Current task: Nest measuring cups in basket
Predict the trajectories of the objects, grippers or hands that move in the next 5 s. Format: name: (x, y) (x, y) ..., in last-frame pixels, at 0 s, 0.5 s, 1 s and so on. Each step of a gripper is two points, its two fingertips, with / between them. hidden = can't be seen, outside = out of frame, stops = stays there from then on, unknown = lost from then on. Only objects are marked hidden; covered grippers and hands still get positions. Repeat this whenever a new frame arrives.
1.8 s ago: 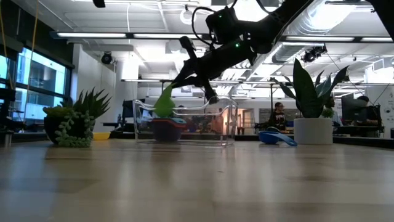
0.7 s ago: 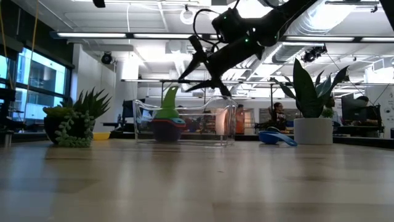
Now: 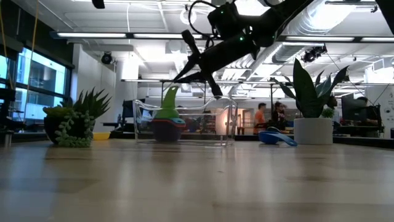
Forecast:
green measuring cup: (167, 109) (167, 109) (166, 110) (166, 110) (166, 110) (166, 110) (166, 110) (162, 102) (163, 94) (162, 101) (161, 110)
clear plastic basket: (185, 122) (184, 122) (183, 122) (183, 122) (183, 122) (183, 122) (183, 122) (177, 122) stops
red measuring cup: (169, 127) (168, 127) (166, 127) (166, 127) (166, 127) (166, 127) (166, 127) (162, 127) stops
teal measuring cup: (169, 124) (168, 124) (167, 124) (167, 124) (167, 124) (167, 124) (167, 124) (162, 124) stops
robot's right gripper: (174, 81)/(174, 82) (178, 88)/(178, 88) (179, 82)/(179, 82) (181, 80)/(188, 90) (172, 83)/(181, 101) (157, 81)/(165, 99) (163, 93)/(167, 100) (164, 90)/(164, 90) (161, 80)/(161, 80) (167, 81)/(167, 82) (165, 97)/(165, 97)

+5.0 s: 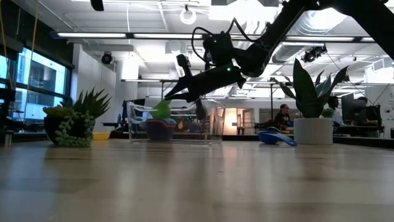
green measuring cup: (161, 110) (162, 112) (162, 113) (164, 117) (165, 120) (164, 118) (163, 117) (164, 120) stops
robot's right gripper: (165, 97)/(165, 97) (164, 95)/(166, 100) (164, 97)/(168, 109) (162, 95)/(165, 105) (173, 114)/(178, 122) (168, 107)/(173, 116) (165, 104)/(170, 112) (163, 103)/(174, 119) (160, 96)/(171, 114) (151, 48)/(162, 70) (246, 75)/(265, 87)

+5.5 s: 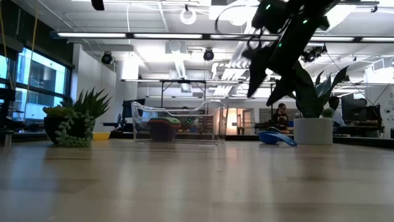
green measuring cup: (164, 123) (164, 123) (164, 123) (164, 123) (164, 123) (164, 123) (164, 123) (166, 123) (181, 123) (184, 123) (184, 123)
blue measuring cup: (275, 138) (275, 138) (277, 138) (270, 111) (252, 77) (215, 91) (177, 104) (197, 104) (215, 97) (192, 83) (180, 86)
clear plastic basket: (180, 122) (180, 122) (180, 122) (180, 122) (180, 122) (180, 122) (180, 122) (182, 122) (199, 122) (203, 122) (203, 122)
purple measuring cup: (163, 131) (163, 131) (163, 131) (163, 131) (163, 131) (163, 131) (163, 131) (164, 131) (178, 131) (182, 131) (182, 131)
red measuring cup: (164, 127) (164, 127) (164, 127) (164, 127) (164, 127) (164, 127) (164, 127) (165, 127) (180, 127) (183, 126) (183, 126)
teal measuring cup: (164, 125) (164, 125) (164, 125) (164, 125) (164, 125) (164, 125) (164, 125) (166, 125) (181, 125) (184, 125) (184, 125)
robot's right gripper: (247, 95)/(265, 104) (257, 129)/(268, 124) (265, 141)/(271, 137) (270, 130)/(271, 130) (234, 61)/(234, 62) (168, 63)/(168, 63) (170, 99)/(170, 99) (192, 103)/(192, 103) (210, 99)/(210, 99) (199, 77)/(199, 77) (179, 85)/(179, 84)

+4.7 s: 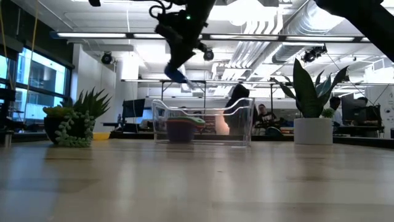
blue measuring cup: (177, 75) (184, 96) (185, 108) (185, 113) (185, 115) (186, 117) stops
robot's left gripper: outside outside outside outside outside outside outside (124, 54)/(134, 46) (99, 109)/(112, 108) (100, 126)/(112, 127) (100, 133)/(108, 135)
robot's right gripper: (173, 73)/(173, 73) (178, 93)/(178, 93) (180, 106)/(180, 106) (178, 109)/(178, 109) (175, 108)/(178, 109) (184, 96)/(188, 98) (204, 63)/(209, 70) (228, 20)/(234, 33) (236, 39)/(240, 49) (238, 46)/(244, 55) (238, 48)/(245, 56)

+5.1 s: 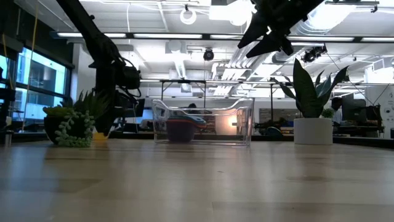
yellow measuring cup: (98, 136) (111, 108) (152, 56) (185, 31) (191, 29) (198, 30) (205, 31) (197, 56) (188, 81) (181, 104) (186, 110)
robot's left gripper: (101, 133)/(106, 134) (113, 114)/(113, 114) (154, 41)/(154, 41) (189, 25)/(189, 25) (189, 18)/(189, 18) (190, 17)/(190, 17) (187, 17)/(192, 11) (162, 15)/(170, 6) (162, 4)/outside (162, 0)/outside (162, 0)/outside
robot's right gripper: (238, 48)/(245, 56) (238, 48)/(246, 56) (233, 42)/(240, 52) (200, 23)/(205, 34) (189, 29)/(197, 34) (187, 27)/(189, 28) (208, 35)/(208, 35) (245, 69)/(245, 69) (197, 73)/(197, 73) (181, 97)/(181, 97) (186, 104)/(187, 105)

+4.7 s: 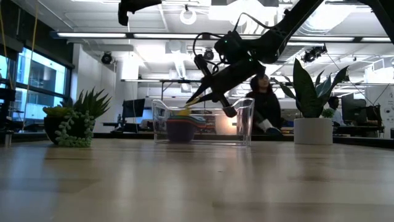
robot's left gripper: (162, 0)/outside (162, 0)/outside (162, 1)/outside (162, 1)/outside (162, 0)/outside outside outside outside (98, 16)/(98, 16) (96, 48)/(96, 48) (97, 49)/(97, 49)
robot's right gripper: (186, 104)/(186, 104) (185, 102)/(188, 106) (198, 103)/(205, 112) (200, 74)/(205, 84) (233, 31)/(234, 37) (261, 17)/(261, 17) (265, 12)/(265, 12) (268, 2)/(268, 2) (269, 3)/(269, 3) outside (305, 11)/(305, 11)

